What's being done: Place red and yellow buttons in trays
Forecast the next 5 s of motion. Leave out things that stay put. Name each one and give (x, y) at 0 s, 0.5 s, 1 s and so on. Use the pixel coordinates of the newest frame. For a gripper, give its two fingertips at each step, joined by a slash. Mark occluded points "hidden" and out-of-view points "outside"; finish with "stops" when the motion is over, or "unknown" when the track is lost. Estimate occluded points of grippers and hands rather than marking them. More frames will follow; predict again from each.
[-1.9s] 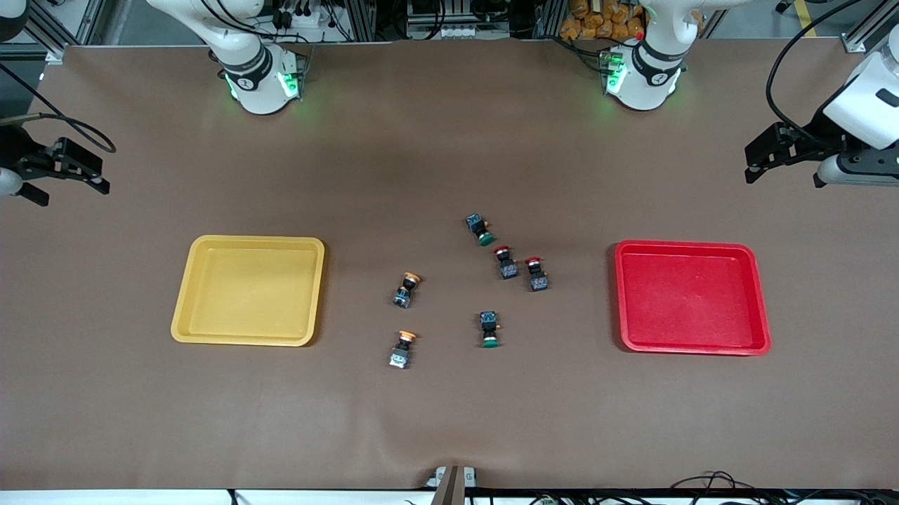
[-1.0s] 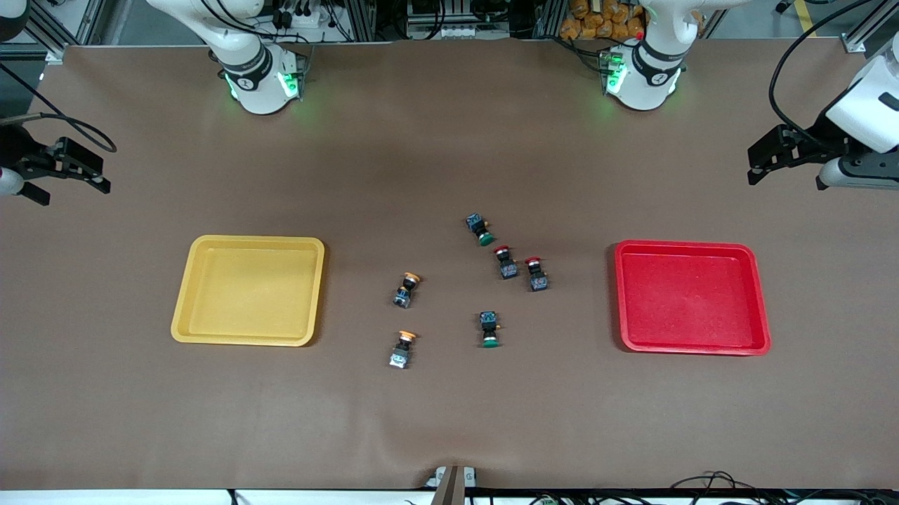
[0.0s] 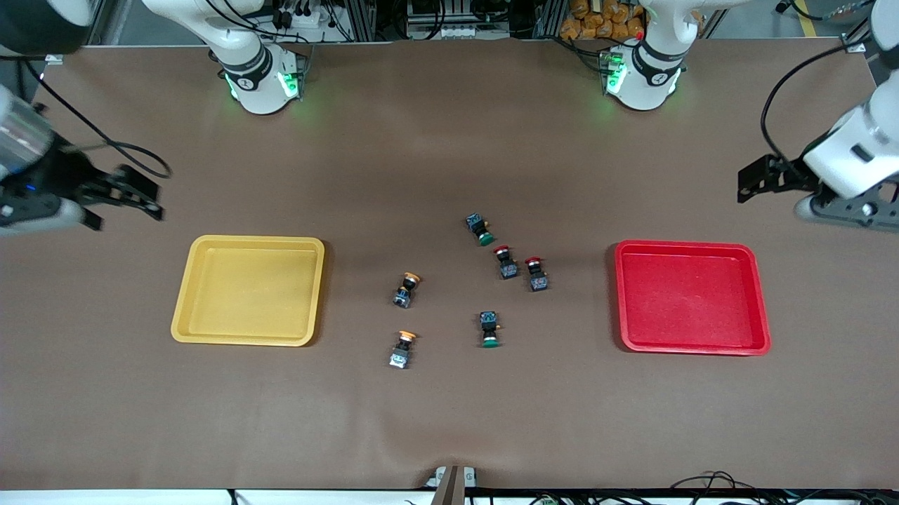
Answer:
yellow push button: (406, 290) (406, 290) (406, 290) (406, 290) (406, 290) (406, 290) (406, 289) (389, 275) (286, 229) (148, 216) (145, 240)
red push button: (537, 274) (537, 274) (537, 274) (537, 274) (537, 274) (537, 274) (536, 274) (533, 275) (554, 277) (641, 277) (708, 288)
robot's left gripper: (741, 200)/(799, 208) (729, 217)/(785, 226) (714, 244)/(764, 251) (668, 269)/(713, 273) (603, 275)/(647, 275) (558, 284)/(597, 280) (533, 288)/(569, 280) (519, 285)/(551, 276) (535, 287)/(550, 283) (624, 287)/(643, 286) (706, 297)/(725, 299)
robot's right gripper: (103, 225)/(159, 216) (247, 251)/(301, 251) (309, 267)/(360, 267) (349, 295)/(392, 295) (373, 293)/(410, 298) (383, 288)/(418, 298) (391, 291)/(410, 299) (379, 282)/(392, 288) (277, 223)/(293, 230) (126, 210)/(145, 213) (139, 250)/(154, 251)

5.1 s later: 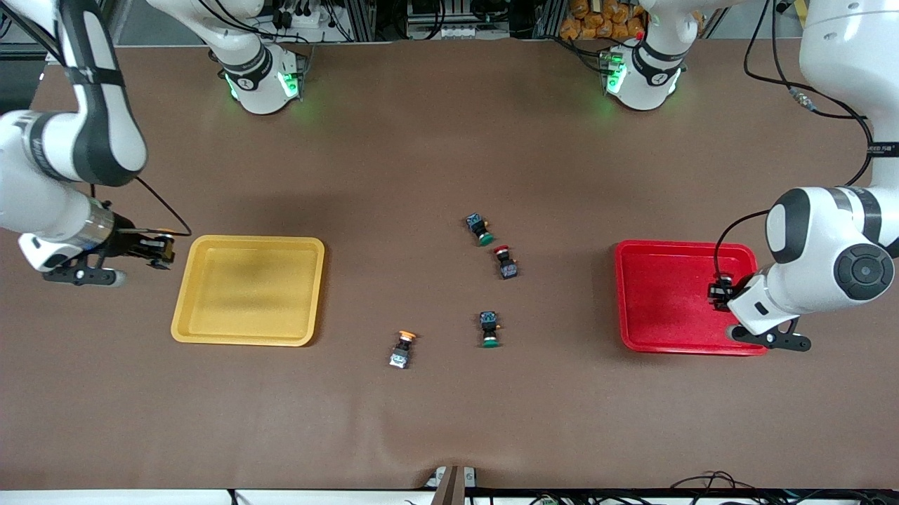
yellow push button: (162, 251) (203, 282) (213, 288) (221, 293) (225, 295) (225, 295) (225, 295) (225, 295) (225, 295) (225, 295) hidden
yellow push button: (402, 349) (402, 349) (402, 349) (402, 349) (402, 349) (402, 349) (402, 349) (399, 350) (394, 351) (389, 352) (285, 318)
red push button: (506, 262) (506, 262) (506, 262) (506, 262) (506, 262) (504, 263) (502, 263) (521, 266) (552, 269) (584, 272) (658, 279)
robot's left gripper: (712, 301)/(731, 304) (697, 303)/(713, 306) (710, 300)/(730, 303) (695, 296)/(734, 302) (616, 280)/(655, 278) (528, 269)/(565, 260) (499, 274)/(533, 263) (494, 273)/(526, 263) (508, 278)/(522, 273) (580, 287)/(598, 284) (658, 292)/(676, 293)
robot's right gripper: (155, 256)/(170, 257) (197, 287)/(210, 287) (211, 294)/(223, 295) (199, 294)/(231, 294) (194, 296)/(232, 295) (278, 322)/(317, 330) (360, 350)/(394, 363) (378, 352)/(410, 363) (387, 356)/(405, 362) (381, 361)/(396, 367) (280, 328)/(299, 334)

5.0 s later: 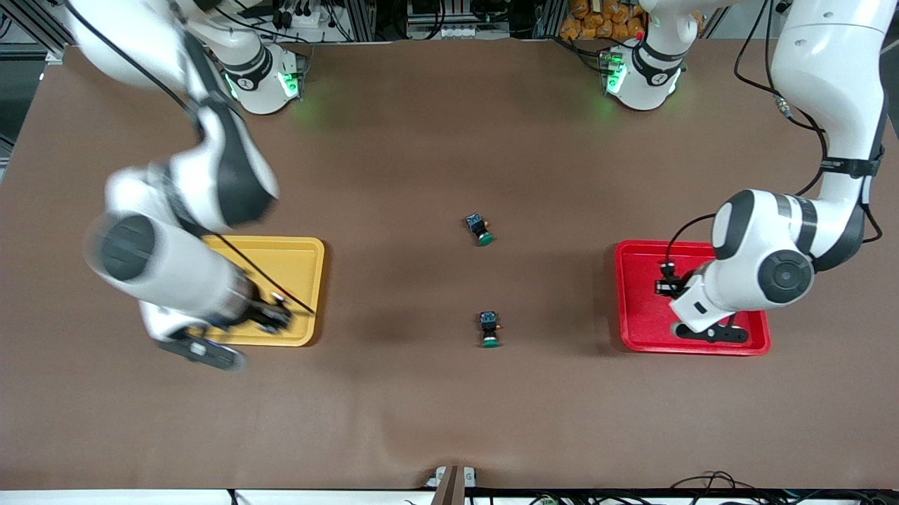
yellow push button: (274, 314) (187, 254) (215, 269) (248, 287) (274, 302) stops
robot's left gripper: (661, 293)/(679, 294) (666, 305)/(683, 307) (664, 307)/(699, 311) (712, 278)/(761, 282) (742, 233)/(802, 239) (723, 218)/(782, 227) (727, 216)/(787, 224) (739, 183)/(801, 188) (725, 163)/(786, 168) (718, 165)/(779, 169) (731, 182)/(793, 185)
robot's right gripper: (266, 319)/(285, 325) (177, 262)/(198, 264) (214, 293)/(233, 293) (250, 312)/(266, 312) (259, 309)/(280, 309) (203, 289)/(243, 290) (62, 233)/(115, 231) (36, 223)/(93, 220) (29, 210)/(87, 207) stops

